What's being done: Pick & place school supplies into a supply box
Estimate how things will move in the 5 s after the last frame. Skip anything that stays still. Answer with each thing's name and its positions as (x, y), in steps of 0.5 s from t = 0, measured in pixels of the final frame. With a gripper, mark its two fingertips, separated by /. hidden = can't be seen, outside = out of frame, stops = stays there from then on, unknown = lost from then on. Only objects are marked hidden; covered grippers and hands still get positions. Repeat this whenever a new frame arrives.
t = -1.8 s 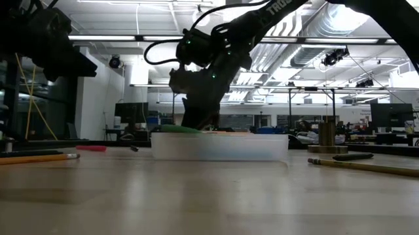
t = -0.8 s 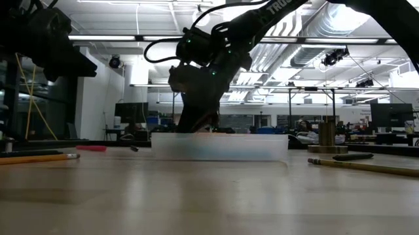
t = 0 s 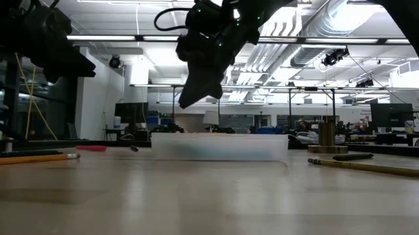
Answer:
robot's right gripper: (180, 102)/(180, 104) (189, 88)/(190, 90) (215, 83)/(215, 85) (251, 67)/(251, 69) (291, 51)/(290, 52) (318, 51)/(316, 52) (340, 84)/(338, 84) (358, 110)/(356, 110) (351, 130)/(348, 130) (349, 132)/(346, 131) (344, 131)/(340, 131)

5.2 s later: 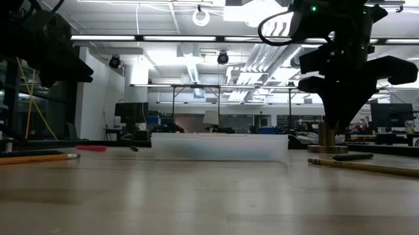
black pen: (353, 157) (353, 157) (353, 157) (353, 157) (353, 157) (353, 157) (354, 157) (355, 155) (355, 145) (335, 113) (289, 68)
robot's right gripper: (341, 130)/(333, 130) (344, 131)/(332, 130) (348, 134)/(335, 133) (357, 146)/(344, 145) (358, 147)/(345, 146) (356, 168)/(344, 165) (352, 168)/(346, 166) (350, 167)/(349, 166) (353, 151)/(353, 151) (328, 116)/(327, 116) (277, 63)/(276, 63)

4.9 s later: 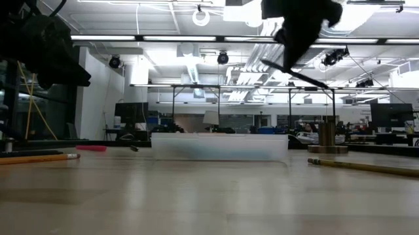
black pen: (295, 74) (263, 43) (255, 39) (228, 23) (213, 36) (207, 53) (209, 67) (211, 80) (213, 94) (220, 108) (226, 122)
robot's left gripper: (91, 85)/(92, 78) (91, 85)/(91, 79) (91, 86)/(91, 79) (91, 85)/(91, 79) (91, 86)/(91, 79) (90, 86)/(91, 79) (90, 87)/(90, 81) (90, 87)/(90, 81) (90, 87)/(90, 80) (95, 65)/(91, 56) (96, 61)/(91, 51)
robot's right gripper: (285, 73)/(285, 73) (254, 40)/(254, 40) (245, 34)/(245, 34) (219, 16)/(219, 17) (205, 29)/(205, 29) (197, 45)/(197, 45) (194, 66)/(194, 67) (196, 71)/(196, 71) (202, 89)/(202, 89) (215, 107)/(215, 107) (218, 118)/(218, 118)

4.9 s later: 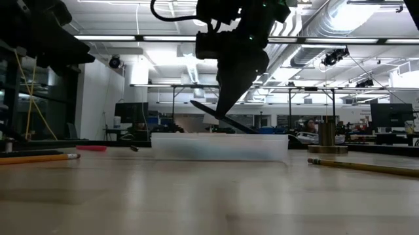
black pen: (226, 119) (227, 131) (224, 139) (221, 145) stops
robot's left gripper: (96, 61)/(91, 51) (96, 61)/(91, 51) (96, 61)/(91, 51) (96, 61)/(91, 51) (95, 61)/(90, 51) (95, 63)/(89, 53) (94, 63)/(89, 53) (91, 60)/(84, 48) (89, 62)/(84, 48) (88, 65)/(83, 51) (87, 66)/(83, 53)
robot's right gripper: (217, 118)/(217, 118) (219, 133)/(219, 132) (217, 134)/(217, 134) (217, 133)/(216, 133) (208, 123)/(208, 123) (208, 90)/(209, 91) (242, 81)/(243, 82) (243, 70)/(244, 71) (244, 27)/(246, 29) (269, 11)/(271, 14) outside

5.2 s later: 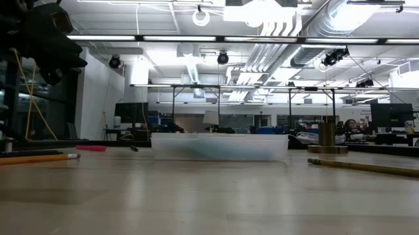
yellow pencil: (384, 169) (384, 169) (384, 169) (384, 169) (384, 169) (384, 169) (383, 169) (382, 169) (384, 167) (387, 164) (375, 138)
robot's left gripper: (88, 66)/(83, 53) (88, 67)/(82, 55) (85, 72)/(79, 60) (79, 73)/(72, 60) stops
robot's right gripper: outside outside (339, 21)/(344, 26) (351, 49)/(355, 51) (392, 121)/(395, 119) (396, 165)/(399, 162) (376, 164)/(379, 162) (382, 183)/(386, 180) (380, 184)/(382, 182) (385, 180)/(386, 180) (388, 130)/(388, 130)

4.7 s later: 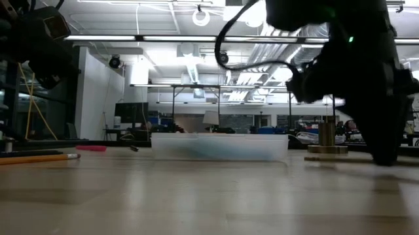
yellow pencil: (388, 163) (366, 121) (345, 80) (321, 46) (288, 42) (255, 39) (237, 36) (231, 40) (226, 59) (220, 70) (218, 85)
robot's right gripper: (386, 166)/(386, 166) (385, 101)/(385, 101) (334, 53)/(334, 53) (303, 48)/(303, 48) (274, 45)/(274, 45) (242, 34)/(242, 34) (229, 30)/(229, 30) (227, 35)/(227, 35) (218, 55)/(218, 55) (215, 67)/(215, 67) (212, 85)/(212, 85)

